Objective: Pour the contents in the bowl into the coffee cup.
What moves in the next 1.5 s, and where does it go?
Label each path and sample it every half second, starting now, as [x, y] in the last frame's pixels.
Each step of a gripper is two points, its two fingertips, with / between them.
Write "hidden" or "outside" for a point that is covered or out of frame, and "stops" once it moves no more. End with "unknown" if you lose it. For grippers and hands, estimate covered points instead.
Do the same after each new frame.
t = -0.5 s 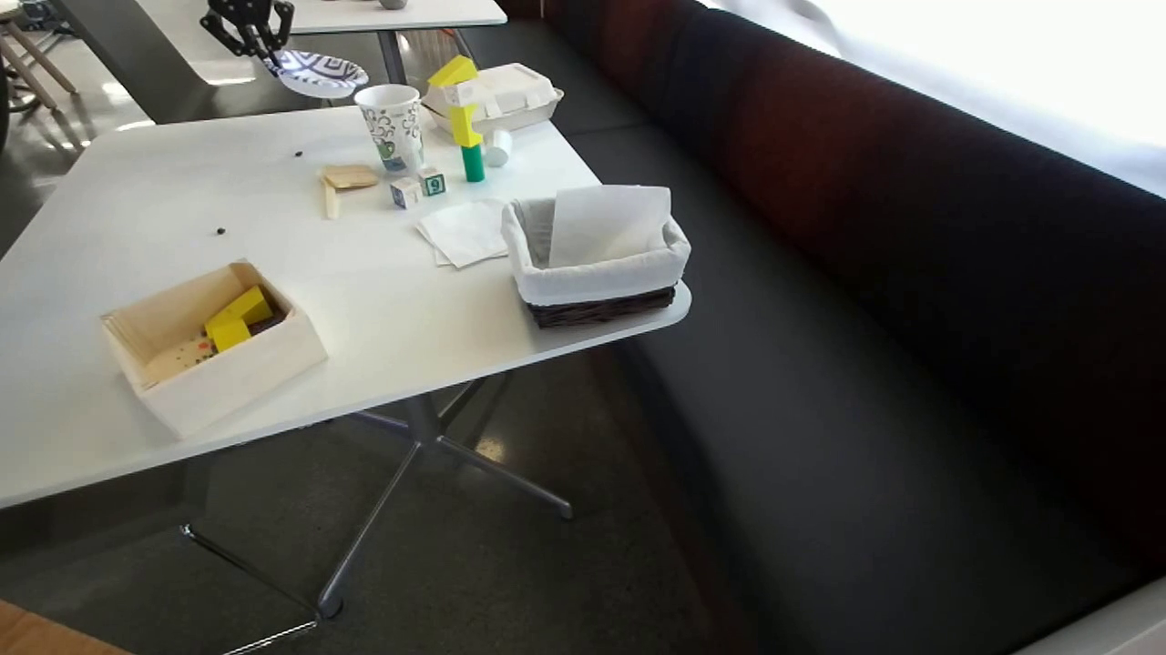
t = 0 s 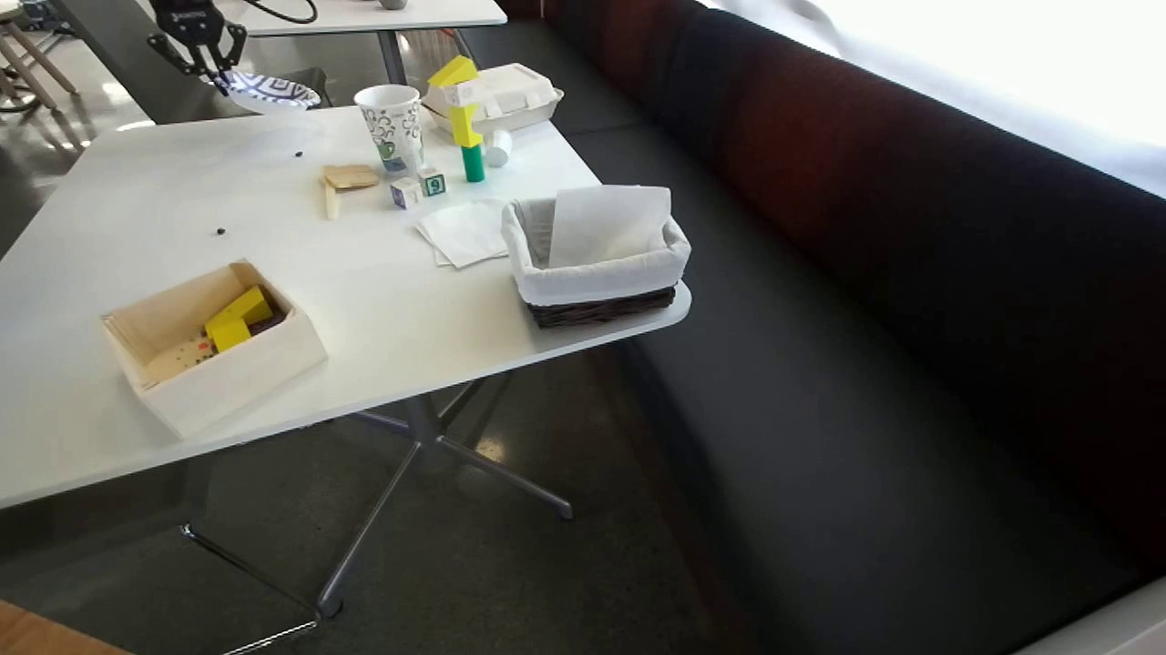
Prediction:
blue and white patterned bowl: [264, 93] [241, 116] [228, 125] [226, 126]
gripper: [229, 97]/[225, 98] [196, 119]/[189, 120] [190, 79]/[141, 76] [218, 48]/[152, 33]

